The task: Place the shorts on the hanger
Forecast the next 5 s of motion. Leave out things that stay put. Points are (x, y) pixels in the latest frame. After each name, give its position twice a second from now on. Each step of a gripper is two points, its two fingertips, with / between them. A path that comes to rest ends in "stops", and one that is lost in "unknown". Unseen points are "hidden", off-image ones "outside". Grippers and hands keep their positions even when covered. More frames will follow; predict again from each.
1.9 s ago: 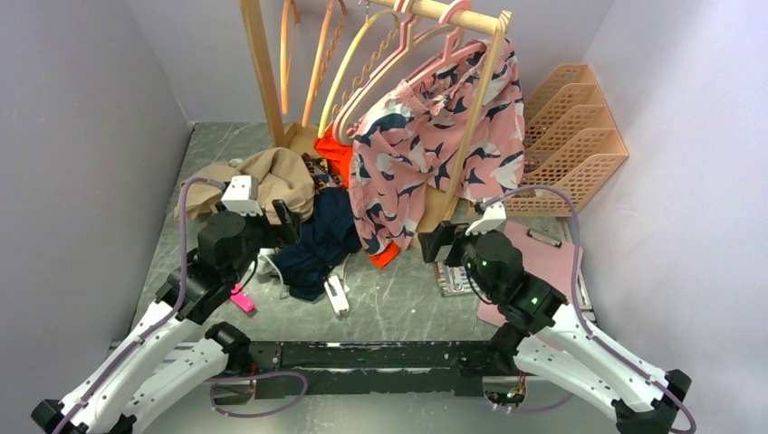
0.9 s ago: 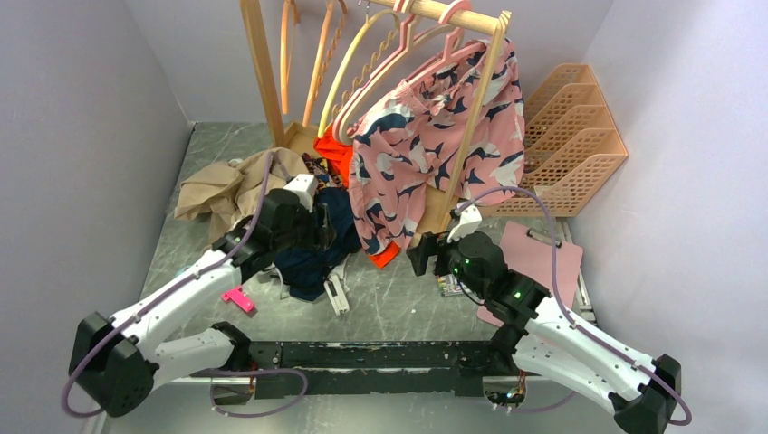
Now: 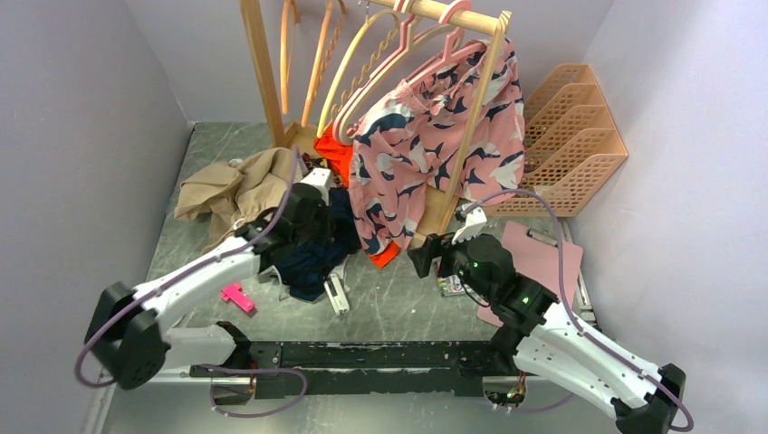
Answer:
navy blue shorts: (317, 242) (310, 246) (307, 247) (305, 246) (307, 246) (323, 246) (345, 267) (352, 273) (357, 271) stops
robot's left gripper: (332, 225)/(333, 225) (288, 223)/(289, 223) (277, 220)/(277, 220) (283, 220)/(284, 220) (283, 221)/(284, 221) (288, 212)/(288, 212) (325, 247)/(326, 249) (314, 248)/(337, 265) (325, 252)/(346, 276) (336, 252)/(359, 279) (336, 255)/(341, 259)
robot's right gripper: (409, 250)/(438, 242) (393, 258)/(415, 248) (322, 302)/(345, 283) (300, 284)/(326, 273) (321, 268)/(324, 268) (360, 224)/(360, 224) (392, 257)/(392, 257) (396, 263)/(397, 262) (407, 250)/(408, 249) (403, 254)/(403, 253) (402, 254)/(402, 254)

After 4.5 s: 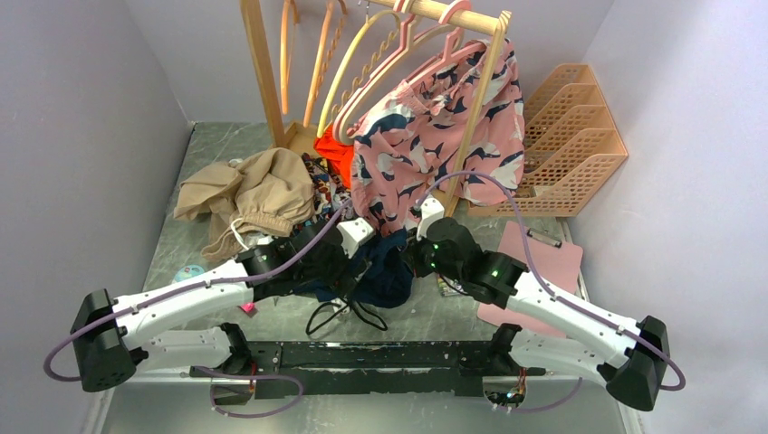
navy blue shorts: (358, 271) (358, 272) (357, 274) (356, 266) (354, 243) (350, 229) (353, 274) stops
robot's left gripper: (334, 251)/(358, 277) (338, 256)/(339, 257) (343, 237)/(344, 238) (336, 235)/(337, 235) (331, 231)/(332, 231) (295, 189)/(296, 190) (317, 247)/(318, 247) (314, 260)/(314, 260) (320, 252)/(321, 252) stops
robot's right gripper: (402, 254)/(403, 254) (402, 254)/(402, 254) (397, 264)/(420, 254) (401, 290)/(418, 288) (401, 287)/(401, 287) (429, 173)/(429, 173) (406, 252)/(406, 251) (400, 249)/(407, 249) (401, 269)/(416, 270) (391, 257)/(406, 261) (391, 247)/(407, 254)

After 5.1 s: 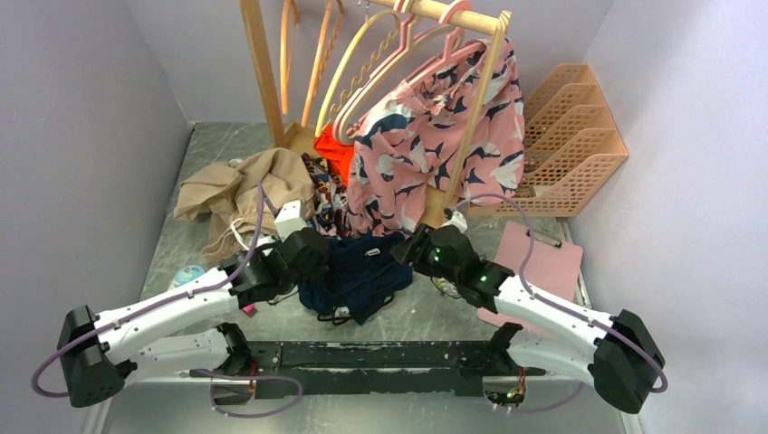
navy blue shorts: (354, 276) (354, 276) (354, 276) (355, 276) (356, 277) (359, 278) (359, 277) (360, 267) (366, 208) (366, 187) (358, 256)
robot's left gripper: (320, 255)/(321, 255) (317, 257)/(329, 255) (308, 249)/(342, 255) (317, 256)/(344, 277) (316, 253)/(340, 277) (321, 251)/(338, 268) (319, 251)/(340, 272) (326, 265)/(327, 266) (292, 172)/(294, 173) (289, 137)/(291, 139) (311, 200)/(313, 201)
robot's right gripper: (393, 250)/(407, 256) (401, 259)/(401, 260) (406, 258)/(406, 259) (408, 260)/(408, 260) (411, 260)/(412, 260) (416, 262)/(416, 262) (418, 263)/(418, 262) (420, 256)/(421, 256) (457, 151)/(457, 151) (458, 98)/(458, 98) (424, 187)/(425, 187)

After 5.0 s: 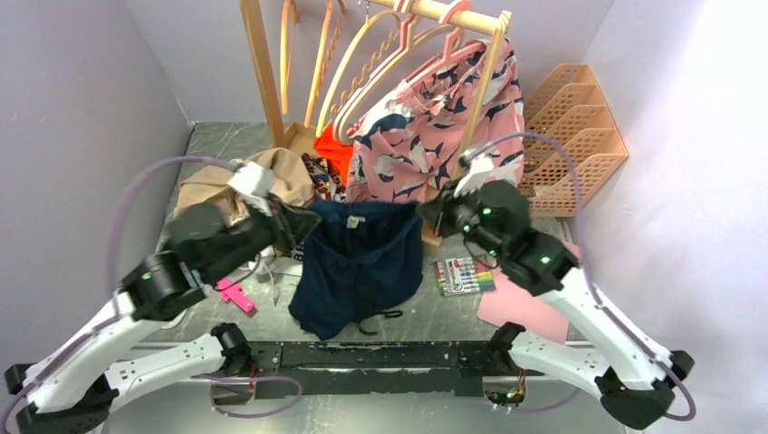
navy blue shorts: (358, 263) (358, 272) (358, 288) (358, 288) (358, 288) (359, 287) (359, 287) (359, 287) (359, 285) (355, 258) (346, 217)
robot's left gripper: (318, 211)/(320, 212) (310, 215)/(312, 215) (322, 267)/(324, 266) (328, 263)/(329, 262) (323, 265)/(332, 264) (313, 261)/(341, 261) (310, 266)/(338, 272) (313, 254)/(335, 259) (328, 264)/(329, 264) (271, 163)/(272, 163) (244, 165)/(244, 166)
robot's right gripper: (419, 204)/(419, 204) (420, 207)/(421, 207) (414, 257)/(415, 257) (410, 262)/(426, 265) (415, 264)/(416, 265) (426, 260)/(427, 260) (429, 258)/(429, 258) (429, 259)/(430, 259) (428, 259)/(429, 259) (458, 150)/(458, 150) (445, 146)/(445, 145)

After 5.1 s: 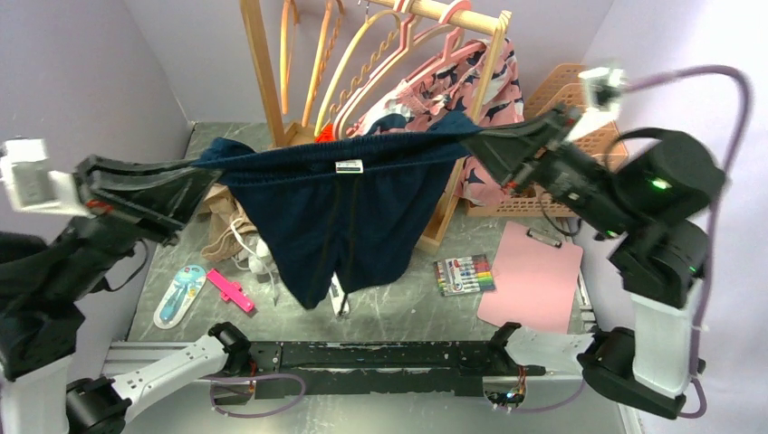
navy blue shorts: (343, 205) (349, 206) (358, 194) (358, 252) (360, 261) stops
robot's left gripper: (222, 155)/(222, 156) (255, 121)/(255, 121) (271, 168)/(272, 168) (298, 239)/(299, 239) (310, 260)/(313, 260) (289, 242)/(316, 241) (235, 142)/(273, 152) (338, 101)/(363, 120) (351, 98)/(375, 116) (344, 99)/(362, 110) (343, 109)/(353, 114)
robot's right gripper: (464, 129)/(465, 129) (443, 119)/(443, 119) (447, 168)/(447, 168) (423, 236)/(423, 236) (423, 260)/(424, 260) (416, 256)/(434, 257) (419, 234)/(436, 232) stops

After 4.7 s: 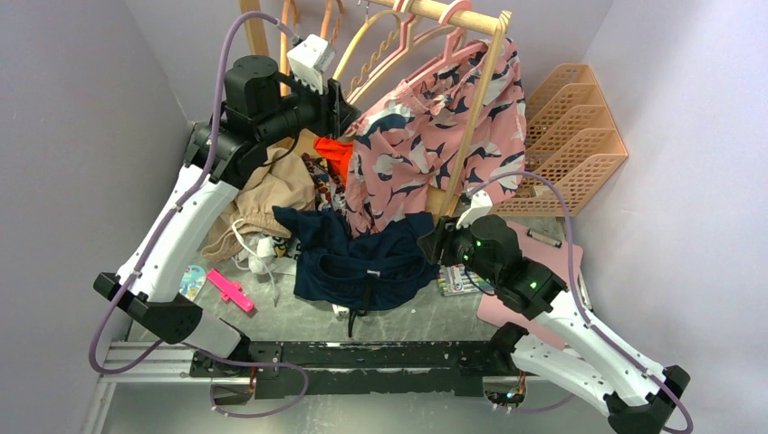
pink plastic hanger: (391, 70) (388, 67) (372, 60) (362, 58) (365, 52) stops
yellow plastic hanger: (362, 65) (362, 65) (353, 57) (345, 50) stops
robot's left gripper: (343, 103)/(359, 113) (342, 109)/(346, 111) (335, 104)/(338, 105) (316, 95)/(328, 99) (305, 78)/(335, 92) (316, 84)/(345, 96) (315, 85)/(344, 98) (315, 85)/(345, 98) (318, 89)/(345, 100) (308, 84)/(339, 97) (307, 83)/(339, 96)

